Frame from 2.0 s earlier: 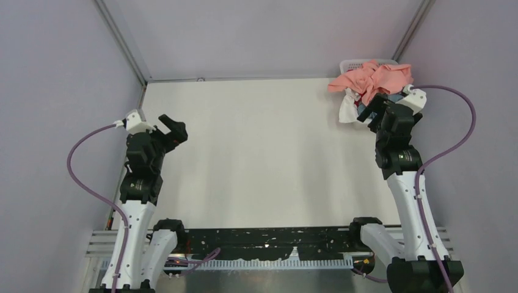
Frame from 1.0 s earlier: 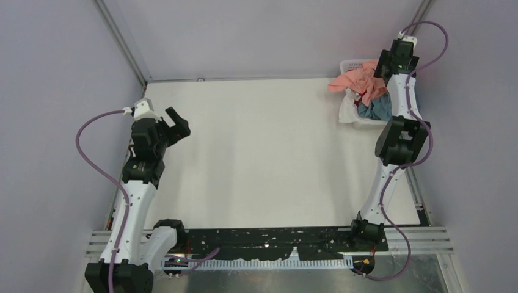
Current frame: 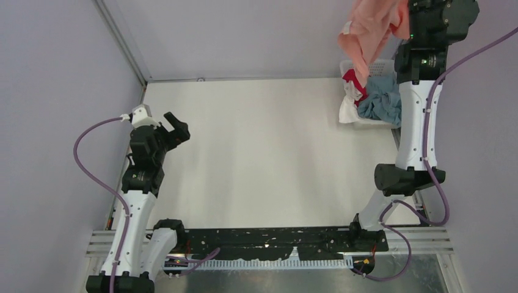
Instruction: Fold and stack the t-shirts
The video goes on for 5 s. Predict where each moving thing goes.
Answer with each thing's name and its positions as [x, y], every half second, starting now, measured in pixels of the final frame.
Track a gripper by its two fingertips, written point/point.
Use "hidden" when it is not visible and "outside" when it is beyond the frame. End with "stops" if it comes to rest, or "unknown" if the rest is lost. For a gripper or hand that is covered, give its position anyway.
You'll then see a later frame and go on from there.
salmon pink t-shirt: [374, 26] [267, 86] [259, 136] [268, 148] [268, 148] [268, 148] [271, 147] [277, 152] stops
robot's left gripper: [162, 136]/[183, 125] [162, 139]/[182, 127] [167, 152]/[186, 139] [183, 157]/[201, 144] [182, 156]/[200, 143] [183, 160]/[200, 146] [190, 162]/[206, 149] [209, 176]/[229, 167] [236, 200]/[254, 207] [247, 210]/[258, 216] [246, 195]/[246, 195]
robot's right gripper: outside outside [314, 108]/[323, 114] [286, 125]/[309, 122] [223, 208]/[228, 189] [239, 202]/[243, 189] [258, 190]/[258, 189] [306, 171]/[307, 170] [301, 179]/[302, 179] stops

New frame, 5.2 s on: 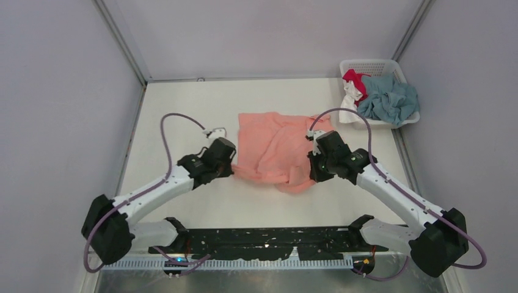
salmon pink t-shirt: [280, 149] [272, 143] [235, 109] [252, 155] [272, 166] [264, 173] [263, 172] [263, 169] [264, 161] [264, 152] [264, 151]
robot's left gripper: [230, 169]/[230, 169] [178, 133]/[178, 133] [119, 85]/[119, 85] [43, 115]/[43, 115] [150, 71]/[150, 71] [183, 120]/[204, 114] [184, 121]/[206, 113] [203, 148]/[222, 138] [206, 135]/[224, 125] [193, 140]/[211, 128] [178, 205]/[194, 188]
robot's right gripper: [312, 176]/[312, 176] [345, 142]/[345, 142] [374, 66]/[375, 66] [454, 65]/[456, 64] [368, 21]/[369, 21] [305, 102]/[316, 99] [298, 99]/[319, 98] [297, 151]/[317, 155] [292, 121]/[309, 127] [293, 121]/[312, 125] [303, 151]/[323, 153]

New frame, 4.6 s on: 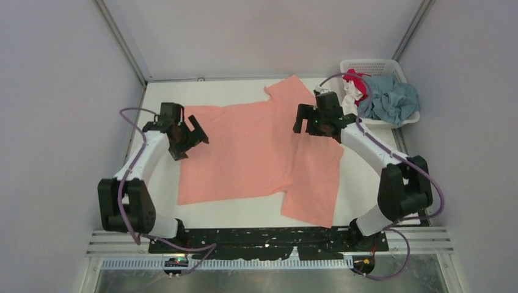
salmon pink t-shirt: [264, 151] [264, 151] [264, 151] [264, 151] [264, 151] [263, 145] [262, 137] [261, 132] stops
robot's left gripper: [188, 155]/[206, 142] [178, 207]/[192, 190] [184, 196]/[186, 193] [185, 194]/[185, 194] [188, 192]/[188, 192] [187, 183]/[187, 183] [184, 161]/[184, 161] [180, 152]/[180, 152] [171, 155]/[185, 138] [186, 152]/[201, 136] [194, 155]/[210, 140]
robot's right gripper: [296, 129]/[316, 131] [302, 151]/[323, 153] [303, 151]/[323, 153] [296, 198]/[316, 191] [311, 225]/[322, 222] [312, 191]/[312, 191] [312, 144]/[312, 144] [312, 121]/[313, 121] [299, 109]/[313, 109] [291, 123]/[310, 125] [268, 106]/[284, 110]

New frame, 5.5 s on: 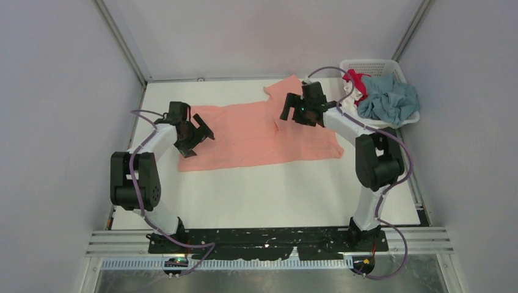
salmon pink t-shirt: [261, 131] [266, 143] [272, 159] [270, 173] stops
robot's left gripper: [198, 153]/[213, 138] [206, 165]/[221, 151] [208, 184]/[225, 171] [204, 211]/[221, 196] [184, 162]/[202, 147] [167, 151]/[181, 135] [172, 153]/[186, 138] [172, 154]/[186, 139] [172, 154]/[186, 139] [177, 142]/[192, 129] [188, 139]/[202, 129]
robot's right gripper: [281, 117]/[300, 121] [298, 158]/[317, 162] [308, 197]/[329, 202] [314, 211]/[336, 216] [300, 148]/[320, 150] [281, 96]/[300, 97] [285, 94]/[303, 98] [286, 104]/[304, 105] [296, 112]/[300, 112] [311, 112]/[312, 112] [314, 113]/[316, 113]

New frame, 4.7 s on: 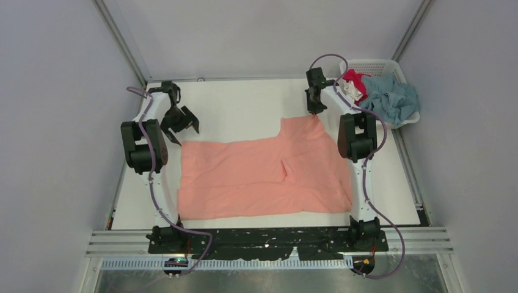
salmon pink t-shirt: [268, 174] [268, 174] [269, 174] [269, 173] [269, 172] [269, 171] [269, 170] [270, 172] [270, 177] [271, 182] [270, 184]
robot's left gripper: [182, 144]/[197, 132] [192, 145]/[205, 135] [199, 146]/[209, 138] [209, 152]/[214, 147] [210, 149]/[214, 145] [210, 146]/[214, 142] [213, 143]/[213, 143] [211, 146]/[211, 146] [208, 155]/[208, 155] [207, 164]/[207, 164] [205, 173]/[205, 173]
robot's right gripper: [314, 112]/[315, 112] [317, 111]/[318, 111] [318, 110]/[320, 109] [318, 106]/[319, 106] [316, 105]/[318, 105] [320, 106]/[321, 106] [324, 104]/[325, 104] [324, 117]/[325, 117] [319, 130]/[320, 130] [324, 140]/[326, 140] [326, 151]/[327, 150]

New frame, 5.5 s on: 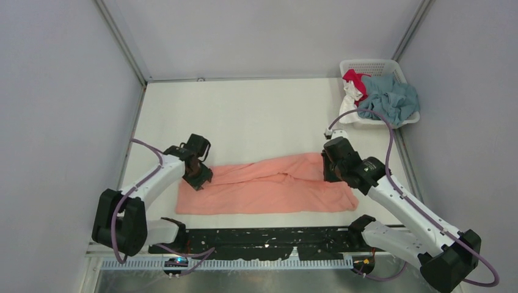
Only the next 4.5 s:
salmon pink t-shirt: [270, 187] [270, 187] [268, 188] [262, 188] [261, 185] [259, 175] [263, 156] [261, 150] stops
robot's left gripper: [203, 186]/[208, 181] [194, 193]/[212, 178] [204, 176]/[220, 160] [196, 180]/[211, 164] [191, 175]/[208, 160] [203, 185]/[222, 174] [231, 189]/[249, 179] [244, 190]/[265, 182] [214, 197]/[232, 187] [231, 201]/[236, 199]
robot's right gripper: [324, 173]/[329, 173] [308, 188]/[330, 185] [295, 166]/[314, 168] [280, 208]/[292, 198] [292, 199]/[311, 199] [297, 155]/[315, 163] [277, 98]/[293, 106] [251, 87]/[266, 92] [274, 115]/[294, 115] [277, 186]/[297, 185]

